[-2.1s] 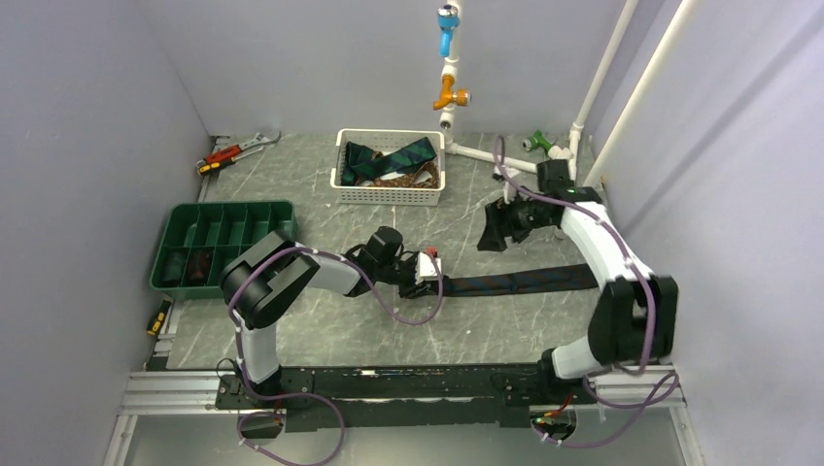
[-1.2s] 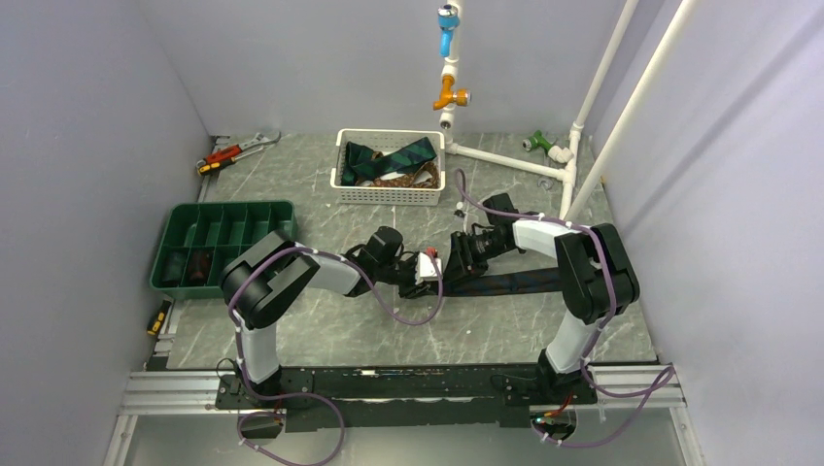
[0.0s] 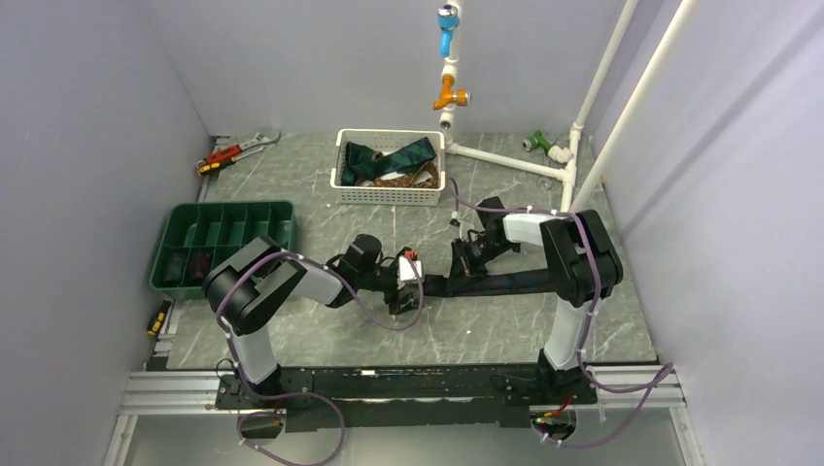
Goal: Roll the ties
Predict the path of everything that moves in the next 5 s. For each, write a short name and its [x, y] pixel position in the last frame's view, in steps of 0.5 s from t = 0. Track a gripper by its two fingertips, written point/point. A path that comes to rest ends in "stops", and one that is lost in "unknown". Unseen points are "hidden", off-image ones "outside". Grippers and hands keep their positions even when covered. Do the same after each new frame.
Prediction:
robot's left gripper: [422, 277]/[423, 307] [434, 277]/[434, 296] [448, 280]/[448, 294] [450, 283]/[450, 297] [447, 285]/[447, 297] [446, 284]/[447, 296] [446, 284]/[446, 295] [446, 282]/[446, 299] [439, 278]/[438, 306] [456, 278]/[457, 299] [444, 287]/[444, 298]
robot's right gripper: [447, 290]/[447, 290] [447, 291]/[447, 291] [447, 291]/[447, 291] [447, 291]/[447, 291] [456, 280]/[465, 279] [447, 289]/[456, 291] [446, 283]/[454, 285] [449, 285]/[450, 285] [456, 287]/[457, 287] [458, 289]/[458, 289] [457, 279]/[460, 279]

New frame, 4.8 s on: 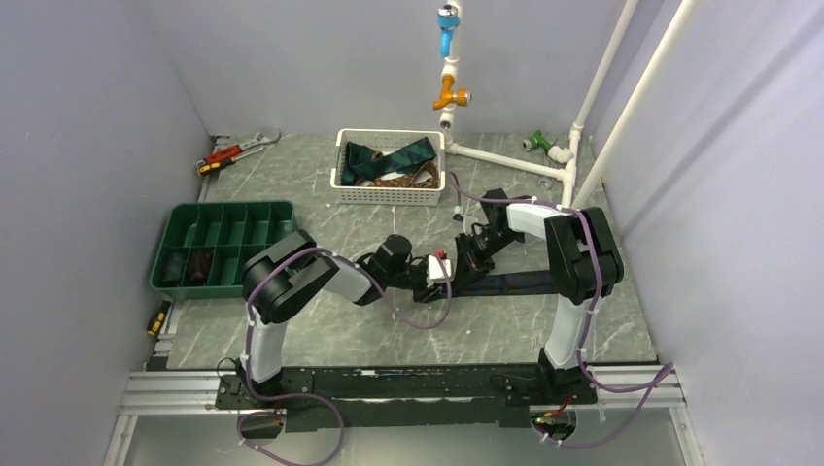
dark patterned tie: [515, 283] [507, 286] [507, 286] [507, 286] [507, 286] [507, 286] [507, 286] [507, 286] [507, 286] [507, 286] [498, 285]
robot's left gripper: [450, 285]/[451, 296] [444, 286]/[445, 297] [441, 284]/[443, 296] [441, 283]/[444, 297] [442, 283]/[444, 297] [442, 283]/[444, 297] [442, 283]/[444, 297] [439, 275]/[443, 300] [425, 248]/[431, 283] [441, 277]/[445, 310] [441, 285]/[442, 297]

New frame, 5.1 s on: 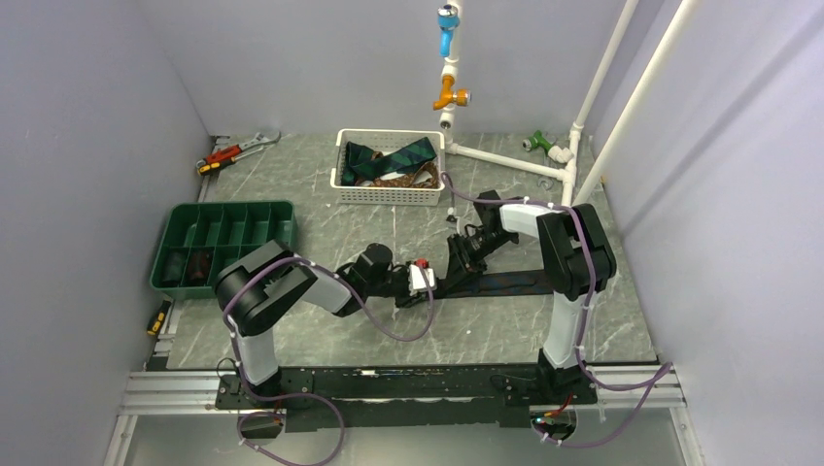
robot's left gripper: [432, 286]/[433, 298] [432, 286]/[433, 298] [430, 277]/[432, 303] [426, 277]/[429, 305] [448, 279]/[450, 293] [444, 281]/[445, 296] [443, 281]/[444, 295] [442, 281]/[444, 295] [435, 271]/[438, 300] [449, 271]/[449, 299] [447, 285]/[448, 298]
robot's right gripper: [445, 286]/[449, 287] [438, 282]/[444, 284] [442, 289]/[442, 289] [444, 290]/[444, 290] [445, 290]/[446, 290] [447, 289]/[447, 289] [441, 279]/[449, 279] [441, 284]/[448, 286] [451, 287]/[451, 287] [458, 289]/[459, 289] [461, 282]/[469, 284]

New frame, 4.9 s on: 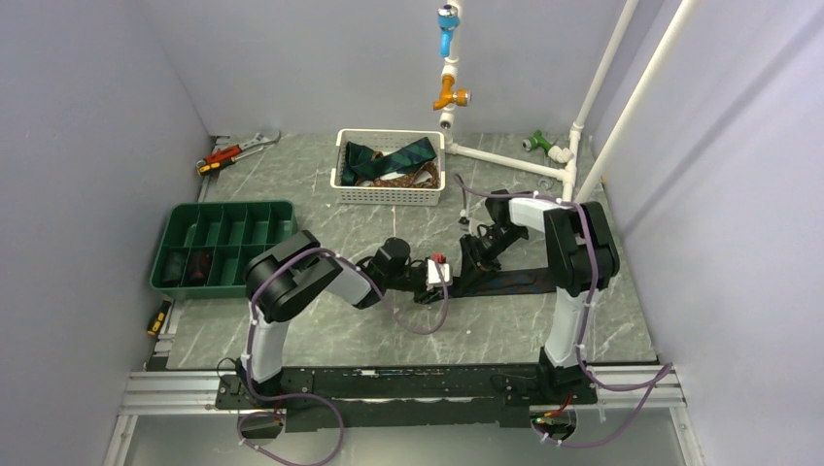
robot's left gripper: [452, 284]/[452, 296] [447, 285]/[448, 297] [444, 276]/[446, 303] [463, 276]/[464, 305] [464, 285]/[464, 297] [452, 285]/[452, 297] [444, 283]/[446, 294] [444, 280]/[446, 292] [445, 280]/[446, 293] [446, 273]/[448, 301] [465, 272]/[468, 292]
robot's right gripper: [460, 287]/[465, 288] [444, 286]/[453, 287] [460, 289]/[460, 289] [470, 293]/[471, 293] [469, 290]/[471, 290] [468, 284]/[471, 284] [463, 282]/[468, 282] [450, 271]/[461, 274] [449, 278]/[450, 279] [469, 280]/[469, 280] [470, 280]/[471, 280]

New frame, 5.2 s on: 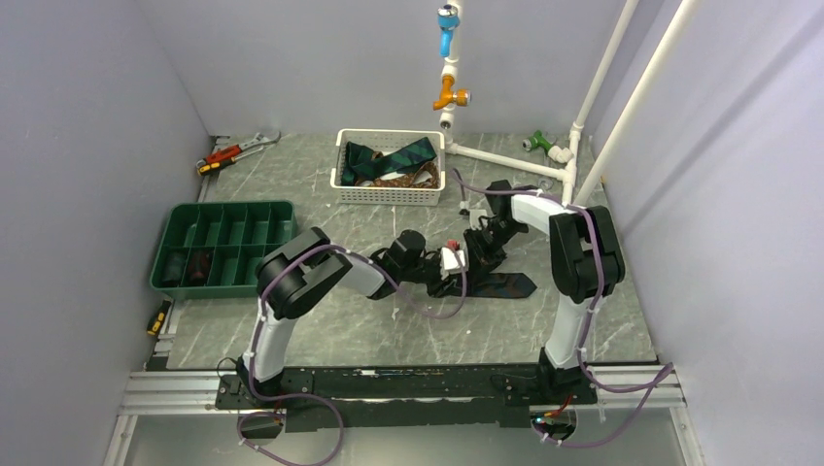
dark patterned tie: [492, 286] [489, 287] [490, 288] [492, 288] [495, 288] [487, 285] [475, 283] [465, 282] stops
robot's left gripper: [462, 278]/[464, 290] [459, 280]/[459, 293] [459, 280]/[459, 292] [456, 271]/[457, 300] [453, 278]/[452, 309] [467, 272]/[464, 302] [464, 282]/[463, 294] [452, 280]/[451, 292] [445, 281]/[446, 293] stops
robot's right gripper: [470, 279]/[473, 279] [456, 273]/[466, 275] [460, 283]/[471, 285] [476, 293]/[476, 293] [484, 295]/[484, 295] [479, 296]/[479, 296] [467, 291]/[467, 291] [459, 269]/[465, 271] [460, 284]/[464, 285] [460, 285]/[465, 285] [449, 267]/[464, 270]

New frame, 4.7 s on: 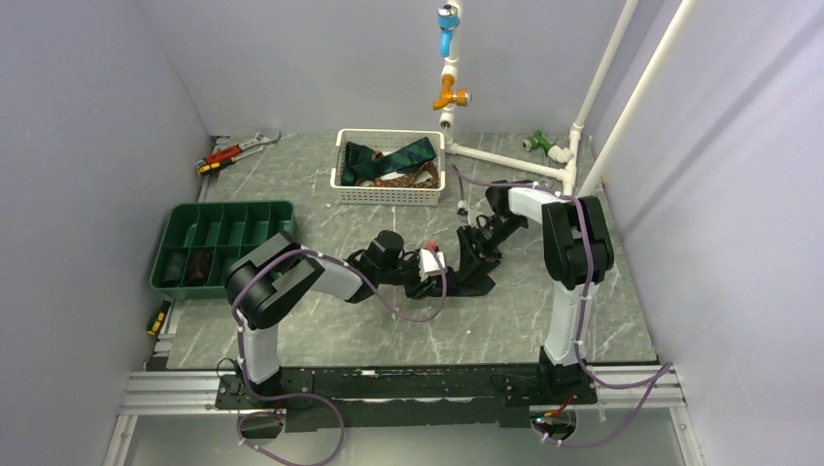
robot's left gripper: [440, 277]/[442, 289] [441, 277]/[443, 289] [441, 273]/[444, 295] [455, 267]/[457, 297] [468, 274]/[470, 296] [470, 280]/[472, 290] [462, 282]/[463, 295] stops
robot's right gripper: [460, 279]/[470, 280] [445, 274]/[457, 277] [460, 282]/[461, 282] [472, 286]/[472, 286] [474, 286]/[475, 286] [474, 287]/[474, 286] [483, 267]/[501, 267] [465, 273]/[481, 286] [460, 271]/[472, 285] [460, 276]/[472, 285] [462, 281]/[463, 281]

